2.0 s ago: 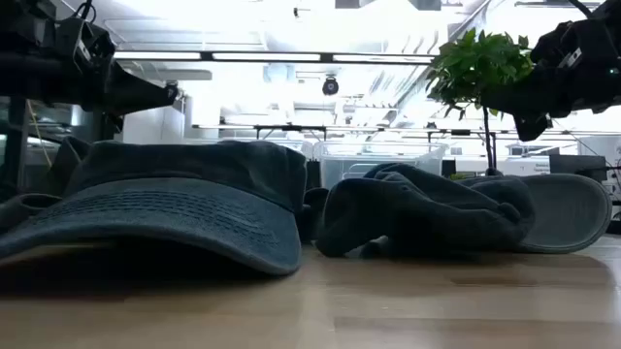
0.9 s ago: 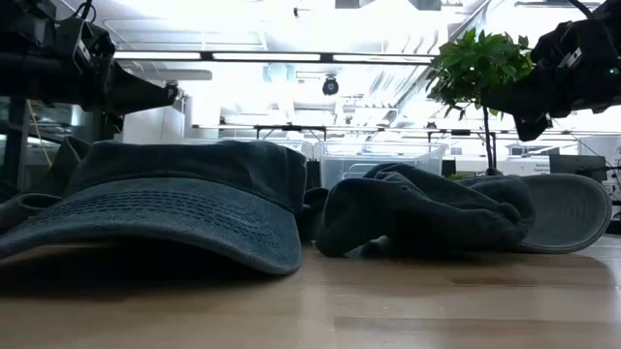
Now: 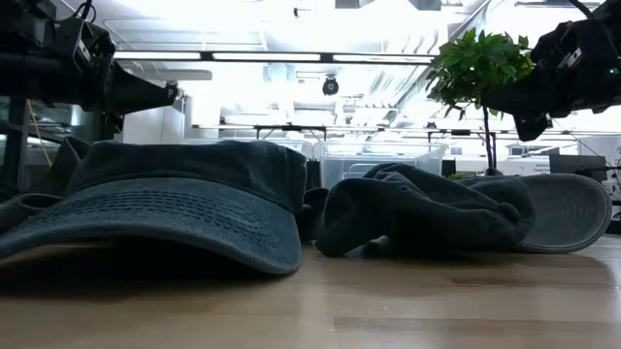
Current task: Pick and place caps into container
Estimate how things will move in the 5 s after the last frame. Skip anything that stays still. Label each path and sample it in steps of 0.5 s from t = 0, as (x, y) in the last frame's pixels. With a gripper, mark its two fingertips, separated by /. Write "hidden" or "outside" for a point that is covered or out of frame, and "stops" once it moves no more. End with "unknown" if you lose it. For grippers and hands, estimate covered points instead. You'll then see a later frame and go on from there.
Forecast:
robot's left gripper: (166, 99)/(166, 99) (166, 99)/(166, 99) (166, 99)/(166, 99) (166, 99)/(166, 99) (166, 99)/(166, 99) (166, 99)/(166, 99) (164, 98)/(164, 98) (160, 97)/(160, 97) (157, 100)/(157, 100) (156, 93)/(156, 93) (149, 94)/(149, 94)

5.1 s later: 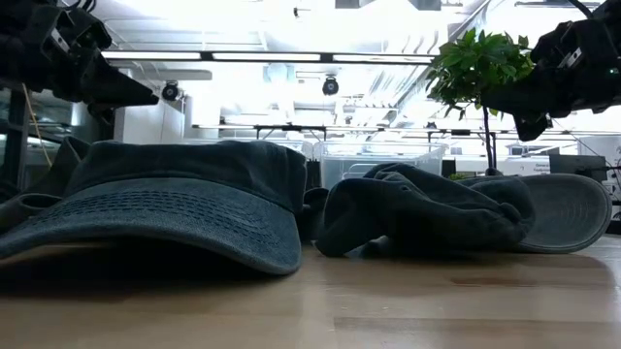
grey visor cap: (82, 192) (82, 192) (82, 192) (82, 192) (82, 192) (82, 192) (82, 192) (83, 193) (84, 194) (88, 195) (94, 197)
robot's left gripper: (149, 94)/(149, 94) (152, 118)/(152, 104) (170, 113)/(173, 93) (132, 115)/(120, 98) (118, 136)/(79, 116) (102, 147)/(49, 128) (95, 171)/(38, 160) (121, 187)/(73, 182) (123, 188)/(82, 184) (126, 198)/(94, 195) (127, 208)/(99, 206)

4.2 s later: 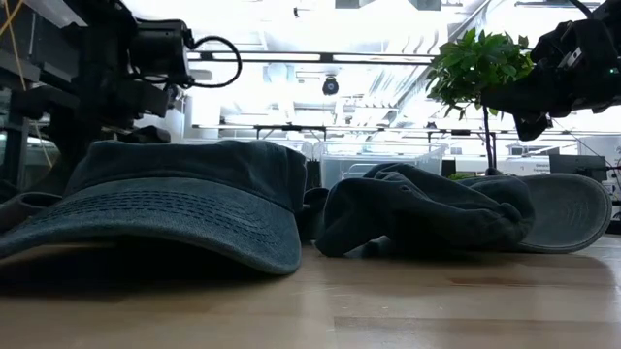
grey visor cap: (84, 194) (90, 196) (96, 198) (104, 198) (122, 188) (141, 174) (160, 150) (172, 119) (191, 93) (218, 87) (239, 94)
dark navy cap: (228, 208) (228, 208) (228, 208) (228, 208) (226, 205) (224, 201) (219, 192) (218, 198) (219, 206) stops
robot's left gripper: (125, 193)/(90, 190) (128, 201)/(96, 199) (125, 207)/(110, 207) (116, 206)/(116, 206) (127, 185)/(127, 185) (145, 177)/(145, 177) (161, 150)/(161, 150) (171, 122)/(171, 122) (198, 92)/(198, 92) (224, 84)/(224, 84) (246, 91)/(246, 91)

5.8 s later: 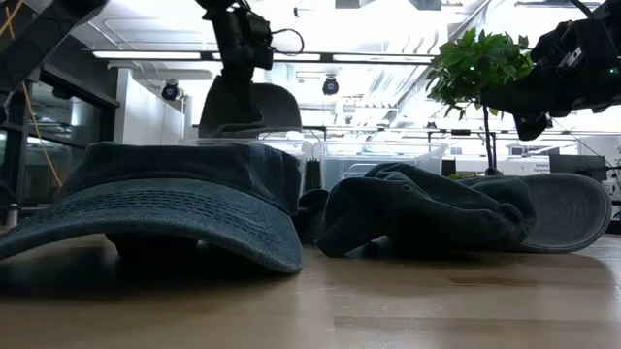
grey visor cap: (249, 113) (249, 132) (246, 140) hidden hidden hidden hidden hidden hidden hidden hidden
robot's left gripper: (247, 113)/(247, 113) (247, 132)/(247, 132) (248, 135)/(248, 134) (248, 135)/(248, 135) (261, 132)/(261, 133) (274, 115)/(281, 113) (258, 83)/(268, 71) (223, 62)/(227, 43) (201, 88)/(209, 66) (222, 94)/(232, 71) (238, 90)/(256, 66)

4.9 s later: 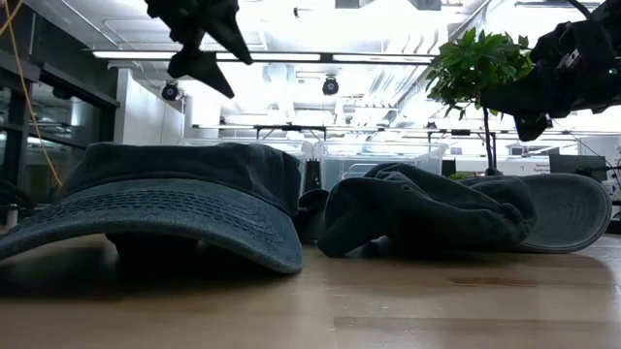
robot's left gripper: (236, 89)/(252, 65) (251, 83)/(269, 56) (246, 88)/(261, 65) (237, 91)/(247, 71) (230, 79)/(238, 61) (226, 80)/(233, 64) (221, 84)/(226, 69) stops
robot's right gripper: (479, 102)/(479, 102) (476, 103)/(476, 103) (476, 109)/(476, 114) (454, 65)/(458, 90) (485, 84)/(504, 92) (510, 135)/(539, 138) (508, 174)/(539, 180) (480, 171)/(521, 183) (482, 202)/(529, 210) (497, 211)/(544, 216) (516, 215)/(545, 217)

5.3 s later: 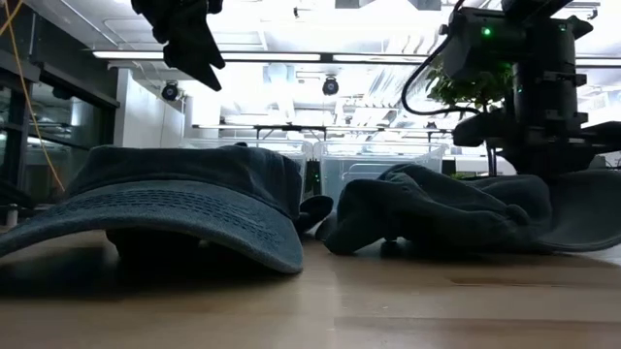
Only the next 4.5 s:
dark green baseball cap: (428, 211) (441, 211) (459, 185) (441, 163) (419, 153) (380, 157) (361, 157) stops
grey baseball cap: (539, 211) (537, 200) (516, 144) (465, 106) (426, 81) (402, 76) (383, 71) (375, 68) (372, 67) (365, 65)
robot's left gripper: (220, 85)/(224, 68) (220, 84)/(224, 68) (220, 84)/(224, 66) (221, 83)/(224, 63) (229, 76)/(232, 55) (239, 67)/(246, 42) (254, 51)/(266, 25) (256, 48)/(269, 20) stops
robot's right gripper: (545, 216)/(555, 216) (526, 190)/(529, 190) (501, 122)/(503, 122) (464, 73)/(465, 74) (432, 63)/(432, 63) (401, 53)/(401, 54) (392, 57)/(392, 57) (386, 53)/(386, 54) (383, 50)/(383, 51) (380, 47)/(380, 48)

